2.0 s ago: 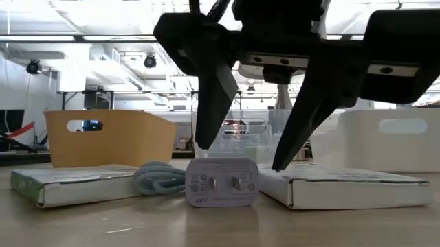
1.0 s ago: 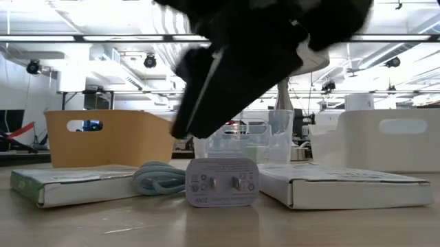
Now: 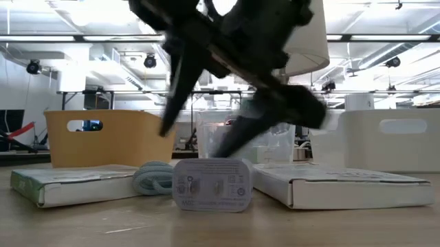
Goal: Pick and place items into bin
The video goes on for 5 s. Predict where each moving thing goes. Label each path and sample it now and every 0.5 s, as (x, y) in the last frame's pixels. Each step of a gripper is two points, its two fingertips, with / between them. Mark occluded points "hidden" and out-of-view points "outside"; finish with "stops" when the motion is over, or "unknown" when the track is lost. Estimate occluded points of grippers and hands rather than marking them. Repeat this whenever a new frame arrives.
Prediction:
white USB wall charger: (212, 185) (212, 185) (212, 185) (212, 185) (214, 185) (219, 185) (217, 159) (189, 61) (236, 91) (238, 133) (238, 157)
robot's right gripper: (161, 138)/(207, 162) (235, 138)/(209, 138) (250, 144)/(192, 123) (262, 151)/(185, 125) (254, 193)/(181, 166) (259, 191)/(203, 176) (238, 165)/(194, 157) (203, 50)/(197, 56) (244, 95)/(245, 92) (236, 121)/(238, 116) (229, 85)/(222, 92)

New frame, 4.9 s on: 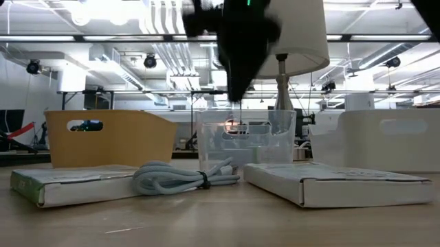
bundled grey cable: (186, 177) (186, 177) (186, 177) (189, 178) (184, 147) (229, 25) (279, 1) (407, 6) (408, 43) (306, 52) (189, 40)
robot's left gripper: outside outside outside outside outside outside outside outside outside outside (81, 9)/outside
robot's right gripper: (235, 106)/(231, 103) (228, 115)/(201, 113) (213, 190)/(190, 179) (207, 193)/(196, 188) (194, 153)/(191, 153) (237, 34)/(237, 37) outside outside (406, 53)/(410, 53) (288, 49)/(291, 52) (178, 42)/(180, 44)

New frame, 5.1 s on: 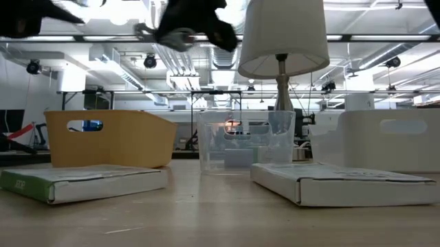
bundled grey cable: (166, 37) (108, 33) (110, 33) (112, 33) (115, 63) (120, 102) hidden hidden hidden hidden hidden
robot's left gripper: (81, 18)/outside (91, 29)/outside (96, 50)/(103, 21) (102, 41)/(106, 25) (108, 50)/(109, 49) (124, 101)/(126, 97) (129, 69)/(136, 48) outside outside (36, 138)/(36, 138) (3, 187)/(3, 187)
robot's right gripper: (159, 40)/(161, 43) (100, 34)/(103, 37) (106, 34)/(109, 37) (106, 34)/(109, 37) (129, 35)/(145, 48) (158, 1)/(185, 23) outside/(209, 13) (160, 48)/(178, 67) (162, 122)/(162, 122) (168, 145)/(168, 145) (170, 152)/(170, 152)

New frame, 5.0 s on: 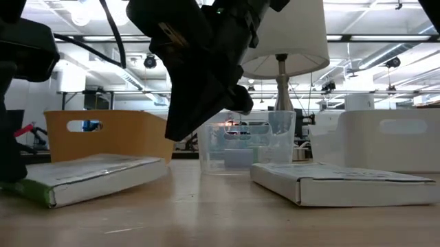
white USB wall charger: (238, 157) (231, 156) (222, 159) stops
flat white box with green side: (85, 179) (49, 138) (42, 130) (44, 130) (45, 130) (45, 130) (46, 130) (46, 130) (46, 130) (32, 140) (122, 87)
clear plastic bin: (246, 142) (240, 122) (239, 137) (239, 141) stops
small green charger: (258, 156) (261, 115) (254, 146) (252, 156) stops
robot's left gripper: (3, 187)/(3, 187) outside outside (1, 194)/(1, 194) (1, 193)/(1, 193) (10, 183)/(10, 183) (10, 185)/(10, 185) (13, 184)/(13, 184) (13, 184)/(13, 184) outside outside
robot's right gripper: (170, 152)/(170, 152) (135, 146)/(139, 148) (126, 98)/(140, 110) (157, 69)/(168, 80) (110, 39)/(141, 61) (59, 54)/(114, 83) (21, 45)/(89, 80) outside/(69, 101) (12, 87)/(67, 105) (51, 103)/(62, 106) (142, 51)/(148, 56)

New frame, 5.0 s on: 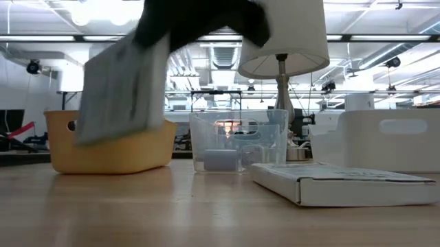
flat white box with green side: (122, 87) (290, 29) (332, 56) (358, 97) (358, 125) (361, 132) hidden hidden hidden hidden hidden
flat white cardboard box: (342, 185) (342, 185) (342, 185) (342, 185) (342, 185) (342, 185) (342, 185) (342, 185) (342, 185) (344, 181) (349, 168)
robot's left gripper: outside outside outside outside outside outside outside outside (209, 69)/(209, 69) (267, 156)/(267, 156) (265, 157)/(265, 157)
robot's right gripper: (142, 51)/(148, 56) outside (339, 28)/(344, 29) (372, 79)/(376, 79) (353, 104)/(357, 104) (360, 113)/(381, 116) (363, 71)/(383, 72) outside (424, 167)/(424, 167) (372, 172)/(372, 172) (381, 181)/(381, 181)

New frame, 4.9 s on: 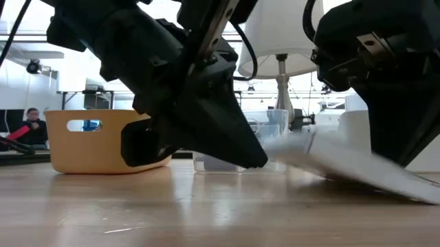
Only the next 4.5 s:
flat white cardboard box: (349, 167) (348, 173) (347, 178) (347, 180) (355, 166) (363, 152) (372, 143) (390, 165) (399, 182) (398, 179)
robot's left gripper: (264, 158)/(264, 158) (261, 161)/(261, 161) (251, 172)/(251, 172) (250, 172)/(250, 172) (265, 159)/(265, 159) (290, 145)/(290, 145) (311, 115)/(311, 115) (320, 117)/(320, 117) (352, 128)/(352, 128) (315, 170)/(315, 170)
robot's right gripper: (380, 181)/(380, 181) (376, 175)/(376, 175) (355, 164)/(355, 164) (362, 183)/(362, 183) (374, 188)/(374, 188) (380, 191)/(381, 191) (360, 138)/(360, 138) (361, 104)/(361, 104) outside outside

